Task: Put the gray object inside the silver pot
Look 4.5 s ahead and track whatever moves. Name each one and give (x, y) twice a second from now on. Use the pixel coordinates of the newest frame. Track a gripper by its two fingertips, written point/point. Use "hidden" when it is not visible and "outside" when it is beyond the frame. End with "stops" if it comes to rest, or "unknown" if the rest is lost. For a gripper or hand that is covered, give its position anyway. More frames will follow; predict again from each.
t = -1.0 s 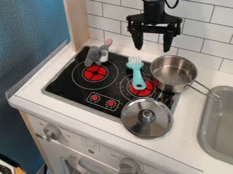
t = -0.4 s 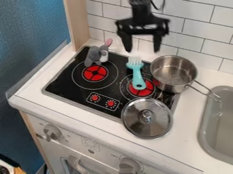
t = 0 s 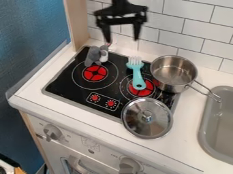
gray plush mouse: (98, 54) (98, 54) (98, 54) (98, 54) (97, 54) (124, 48) (153, 51) (177, 68) (177, 71) (177, 75)
black robot gripper: (109, 43)/(136, 40) (89, 44)/(113, 41) (81, 54)/(104, 51) (88, 55)/(102, 52) (90, 56)/(101, 53) (116, 49)/(127, 47) (143, 51)/(154, 51) (164, 65)/(177, 66) (162, 68)/(177, 70) (154, 66)/(180, 68)

